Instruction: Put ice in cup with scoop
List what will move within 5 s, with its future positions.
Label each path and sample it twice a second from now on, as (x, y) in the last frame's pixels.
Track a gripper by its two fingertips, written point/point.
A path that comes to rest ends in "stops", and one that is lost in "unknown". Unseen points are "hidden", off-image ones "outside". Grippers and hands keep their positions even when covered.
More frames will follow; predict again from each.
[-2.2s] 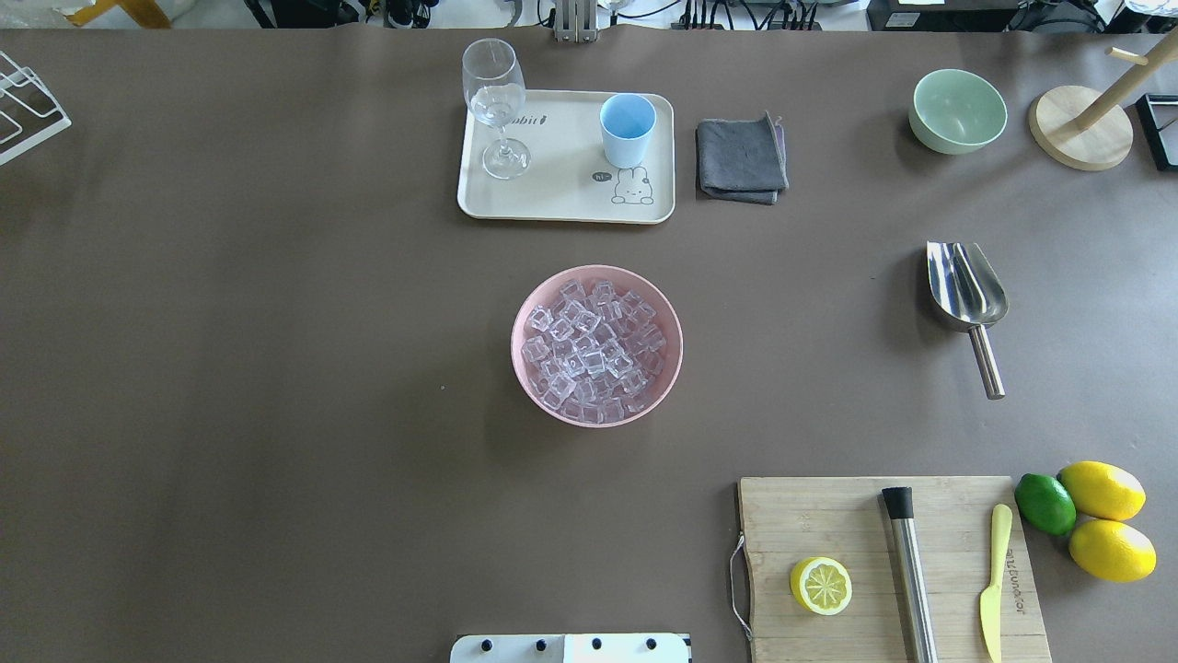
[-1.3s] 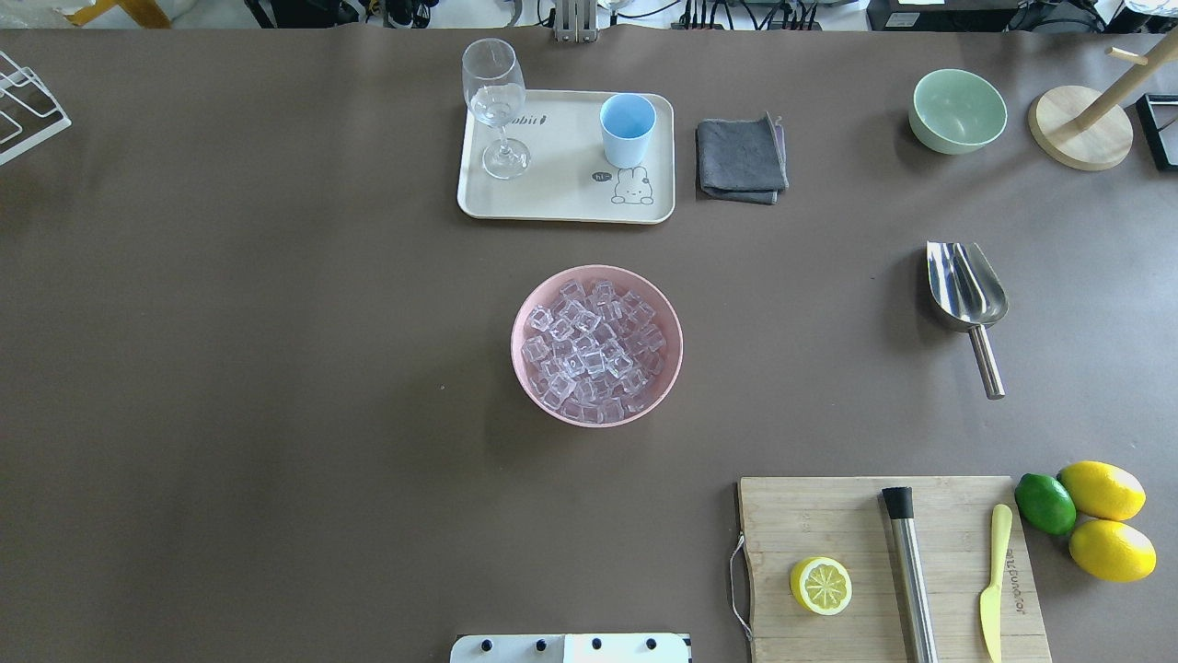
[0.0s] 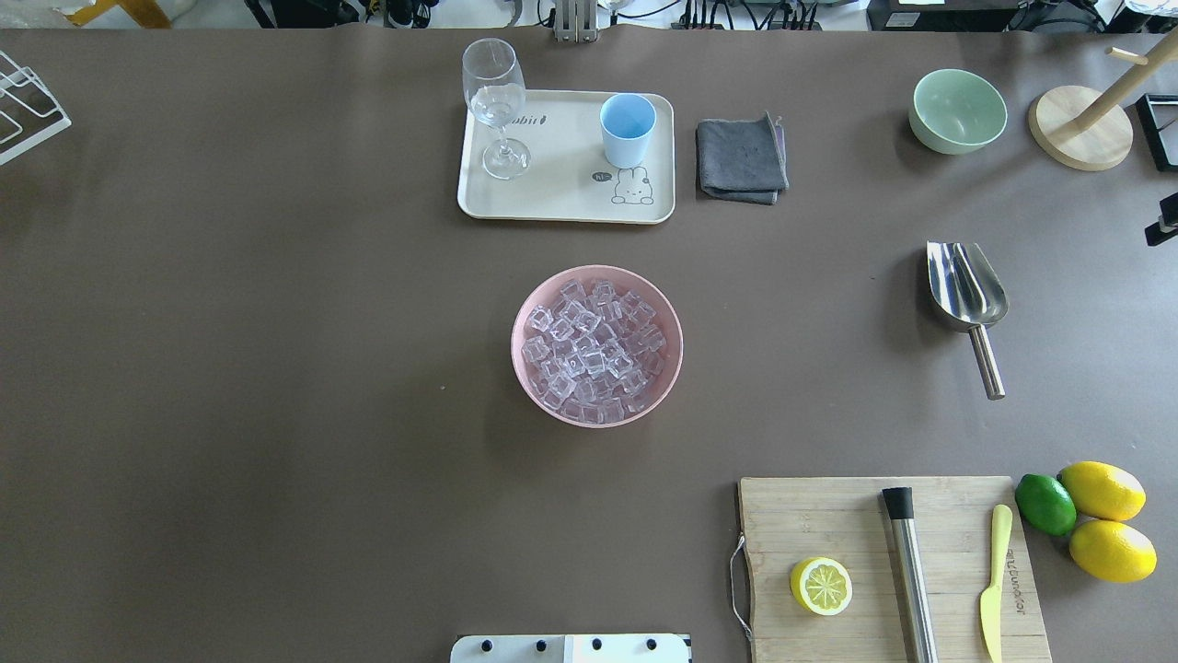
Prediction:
metal scoop: (968, 302) (968, 302) (968, 302) (968, 302) (974, 301) (985, 298) (974, 279) (941, 242) (924, 262) (907, 288) (849, 258)
robot's left gripper: outside outside (119, 243)/(166, 280) (245, 279)/(278, 329) (353, 298)/(379, 357) (423, 300)/(441, 360) (460, 291)/(467, 353) (494, 300)/(493, 368) (494, 305)/(495, 370) (511, 319)/(516, 382) (513, 328)/(519, 390)
robot's right gripper: (1049, 255)/(1119, 268) (980, 313)/(1049, 323) (951, 364)/(1020, 367) (952, 371)/(1016, 373) (947, 370)/(992, 373) (976, 386)/(992, 387) (980, 359)/(996, 359) (978, 327)/(992, 318) (990, 317)/(998, 300) (1027, 308)/(1026, 288) (961, 248)/(956, 229)

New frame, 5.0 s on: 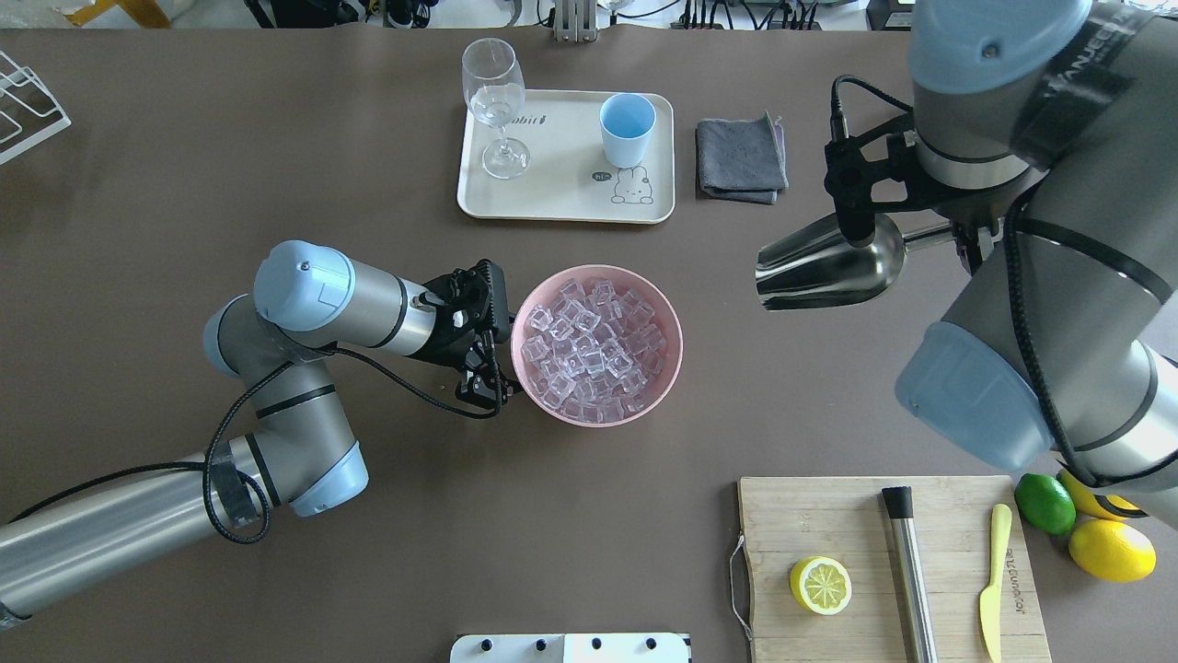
metal scoop: (849, 258) (803, 275) (769, 289) hidden (704, 319) (677, 323) (659, 325) (642, 328) hidden (635, 338) (635, 332)
robot's right gripper: (961, 247)/(955, 229) (895, 257)/(888, 239) (845, 282)/(837, 265) (815, 280)/(809, 264) (791, 287)/(786, 271) (769, 285)/(764, 270) (739, 280)/(735, 264) (722, 305)/(719, 289) (739, 333)/(737, 317) (743, 347)/(743, 331) (720, 353)/(722, 337)

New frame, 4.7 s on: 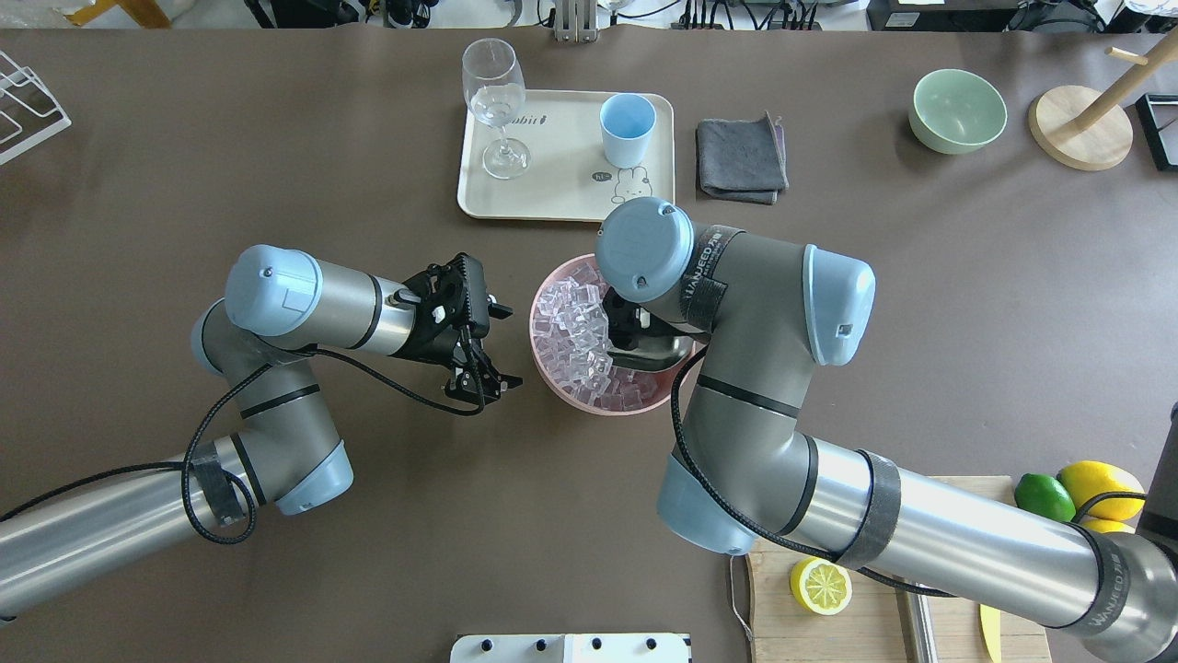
metal scoop: (639, 335) (632, 330) (629, 322) (636, 323) (654, 322) (739, 211) (757, 163) (774, 116) (786, 75) (749, 93) (721, 107)
clear ice cubes: (596, 333) (592, 329) (592, 324) (600, 324) (619, 322) (715, 211) (736, 162) (757, 114) (771, 71) (726, 82) (691, 90)
robot's left gripper: (509, 321)/(520, 382) (513, 322)/(525, 383) (513, 323)/(525, 385) (512, 325)/(524, 386) (511, 327)/(523, 387) (504, 323)/(516, 384) (460, 315)/(478, 376) (383, 300)/(411, 358) (312, 278)/(350, 332) (160, 214)/(215, 264) outside
robot's right gripper: (727, 351)/(728, 335) (721, 354)/(723, 338) (716, 353)/(719, 337) (722, 358)/(726, 342) (744, 363)/(749, 346) (799, 292)/(807, 276) (878, 244)/(888, 233) (882, 206)/(894, 198) (810, 149)/(824, 143) (751, 154)/(765, 147) (751, 184)/(766, 177)

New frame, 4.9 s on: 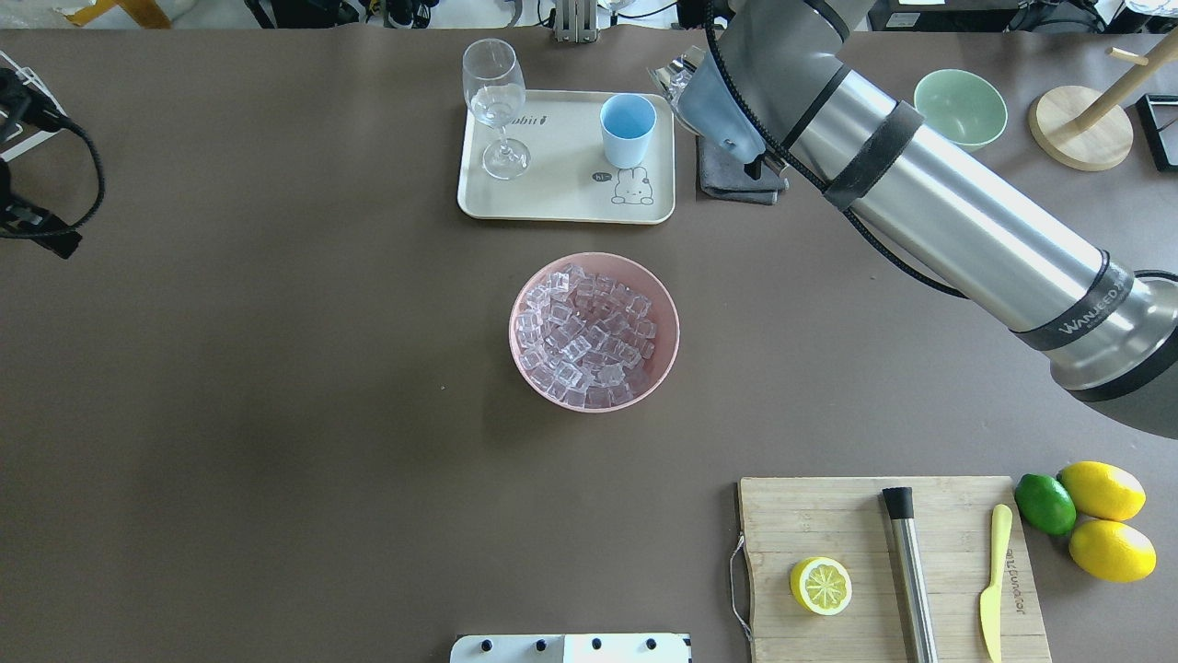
metal scoop: (722, 107) (717, 108) (708, 111) (701, 111) (696, 111) (692, 111) (694, 108) (695, 103) (697, 98) (739, 86) (812, 68)
clear ice cubes: (692, 90) (690, 90) hidden (676, 118) (660, 120) (653, 122) (655, 122) (646, 118) (627, 120) (618, 123) (618, 123)
robot's left gripper: outside/(50, 252) outside outside outside outside outside outside stops
robot's right gripper: (750, 179)/(764, 172) (750, 190)/(764, 182) (754, 181)/(767, 172) (762, 172)/(775, 163) (757, 173)/(768, 163) (758, 168)/(769, 157) (765, 163)/(775, 152) (767, 152)/(777, 141) (771, 138)/(781, 127) (785, 122)/(796, 111) (911, 107)/(923, 96)

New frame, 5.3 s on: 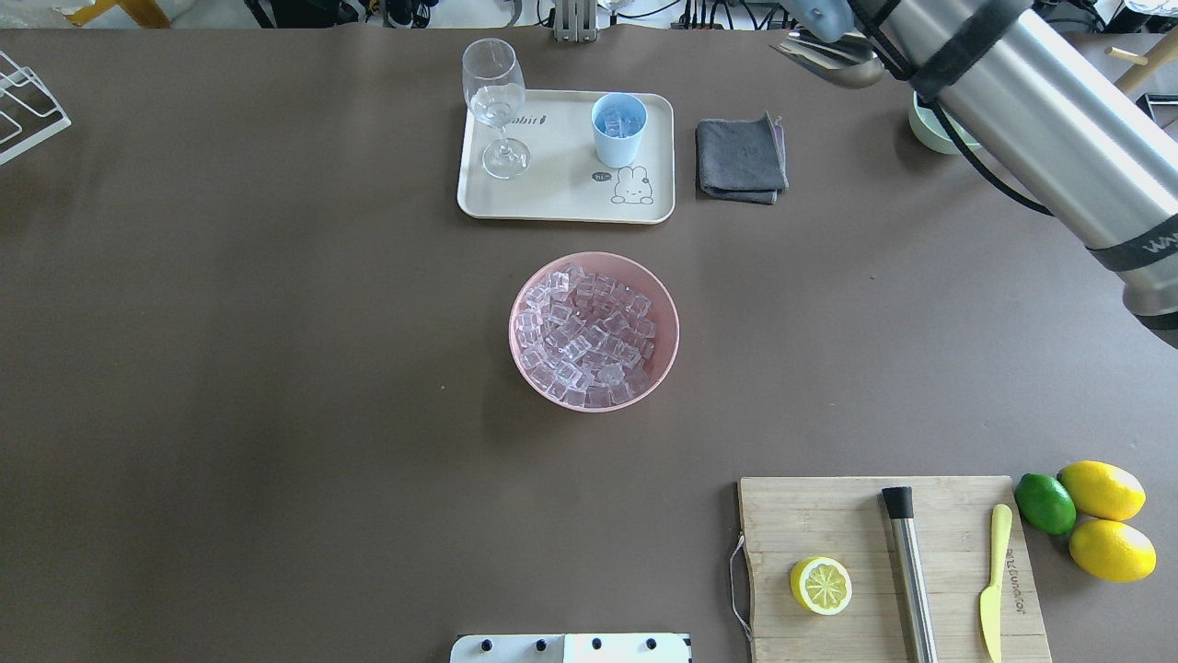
metal scoop: (850, 59) (962, 134) (1074, 209) (1072, 239) (1060, 262) (1047, 285) (1036, 302) (1031, 311) stops
robot's right gripper: (983, 133)/(997, 123) (1076, 239)/(1095, 232) (1091, 310)/(1110, 308) (1060, 333)/(1076, 333) (1043, 362)/(1059, 362) (1041, 379)/(1057, 379) (1032, 383)/(1057, 384) (1018, 360)/(1087, 361) (1132, 224)/outside outside outside

